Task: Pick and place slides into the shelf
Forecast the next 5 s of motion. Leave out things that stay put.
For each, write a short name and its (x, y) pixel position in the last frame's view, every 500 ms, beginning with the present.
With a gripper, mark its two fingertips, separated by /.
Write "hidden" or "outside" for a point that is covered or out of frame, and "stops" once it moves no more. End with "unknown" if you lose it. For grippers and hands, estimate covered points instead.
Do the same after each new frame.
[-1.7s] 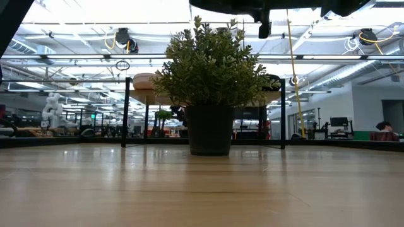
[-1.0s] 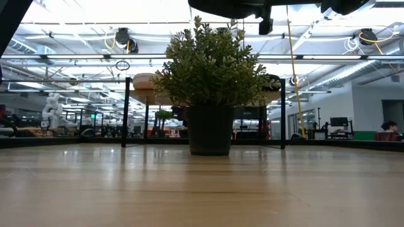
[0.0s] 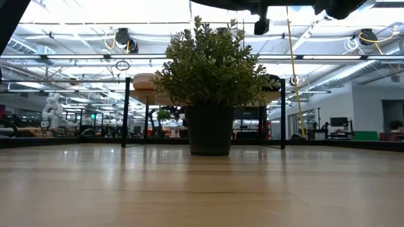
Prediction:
black slide sandal: (224, 1) (223, 1) (220, 2) (213, 4) (209, 3) (205, 3) (191, 2) (194, 1) (196, 1) (194, 5) (191, 5)
robot's right gripper: outside outside outside outside outside outside outside/(229, 0) outside/(229, 8) outside/(228, 11) (228, 1)/(226, 17) (226, 3)/(224, 19)

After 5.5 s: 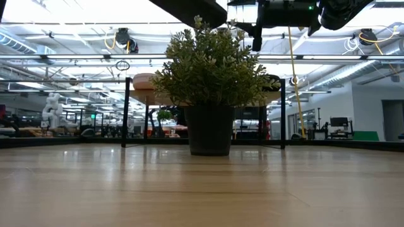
black slide sandal: (189, 6) (194, 5) (201, 3) (207, 1) (205, 2) (205, 1) (213, 0) (222, 0) hidden (251, 0) (249, 0)
robot's right gripper: (226, 5)/(225, 21) (226, 3)/(224, 19) (224, 7)/(223, 13) (224, 7)/(224, 10) (224, 10)/(224, 12) (224, 9)/(223, 11) (224, 7)/(224, 9) outside outside stops

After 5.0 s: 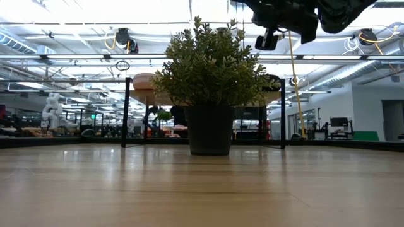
black slide sandal: (249, 0) (245, 0) (241, 1) (240, 1) (237, 1) (236, 2) (235, 3) (234, 4) stops
robot's right gripper: outside (246, 2)/(246, 5) (246, 2)/(246, 4) (246, 1)/(246, 4) (244, 3)/(243, 6) (243, 6)/(243, 9) (243, 9)/(243, 12) stops

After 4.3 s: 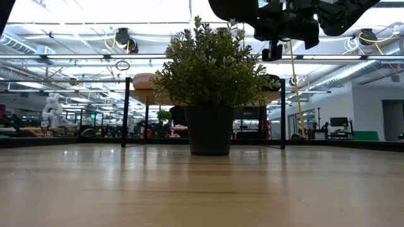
black slide sandal: (234, 4) (232, 5) (231, 5) (228, 6) (225, 6) (224, 5) (224, 4) (225, 2) (223, 0) (225, 0) hidden
robot's right gripper: (242, 12)/(242, 15) (242, 12)/(242, 14) (240, 12)/(240, 14) (238, 10)/(238, 13) (237, 10)/(237, 13) (237, 7)/(236, 9) (239, 6)/(238, 8) (239, 2)/(239, 4) outside outside outside

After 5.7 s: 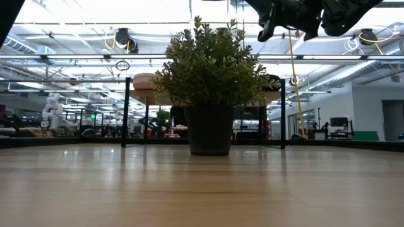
robot's left gripper: outside outside outside outside outside (207, 10)/(207, 10) (212, 15)/(212, 15) (218, 26)/(218, 26) (212, 51)/(212, 51) (209, 56)/(209, 56) (212, 64)/(212, 64)
robot's right gripper: outside outside outside outside outside outside outside/(274, 4) (273, 1)/(272, 11) (270, 9)/(269, 18) stops

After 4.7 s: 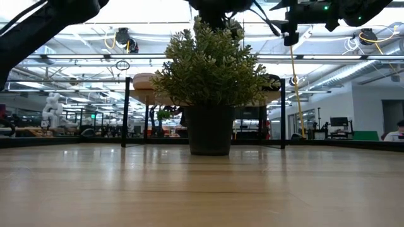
robot's left gripper: (211, 62)/(211, 62) (212, 65)/(212, 65) (215, 66)/(215, 67) (212, 63)/(213, 65) (213, 65)/(215, 67) (214, 65)/(215, 67) (214, 65)/(215, 67) (215, 65)/(216, 68) (215, 66)/(217, 68) (218, 68)/(219, 70) (215, 69)/(216, 72)

